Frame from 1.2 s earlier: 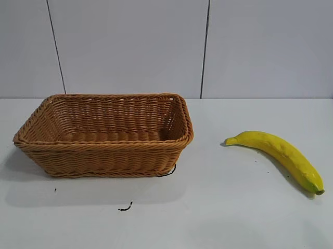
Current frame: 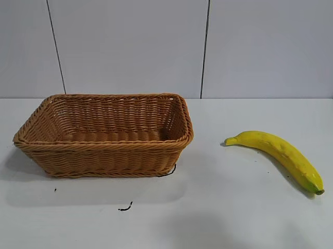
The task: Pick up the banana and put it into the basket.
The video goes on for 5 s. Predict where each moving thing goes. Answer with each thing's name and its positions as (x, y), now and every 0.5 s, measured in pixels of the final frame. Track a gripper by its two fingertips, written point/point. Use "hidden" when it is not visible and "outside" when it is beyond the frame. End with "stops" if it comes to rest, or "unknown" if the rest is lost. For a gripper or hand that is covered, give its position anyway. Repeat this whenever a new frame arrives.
yellow banana: (281, 155) (281, 155) (281, 155) (281, 155) (281, 155) (283, 152) (286, 147) (270, 90) (239, 39) (144, 49) (106, 102)
black robot gripper: outside outside (303, 100)/(332, 95) (288, 126)/(322, 121) (271, 154)/(310, 149) (275, 156)/(307, 151) (283, 153)/(305, 147) (268, 97)/(290, 91) (238, 48)/(260, 41) (147, 59)/(166, 50) (112, 109)/(128, 98)

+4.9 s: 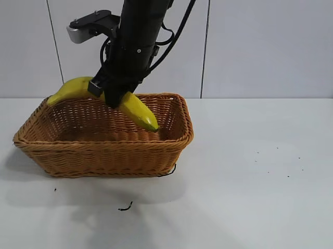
yellow banana: (105, 99) (110, 122) (115, 140) (114, 141) stops
black robot gripper: (112, 107)/(126, 98) (112, 115)/(136, 98) (130, 118)/(160, 96) (200, 102)/(228, 87) (270, 87)/(295, 79) (314, 86)/(332, 82) outside outside outside outside outside

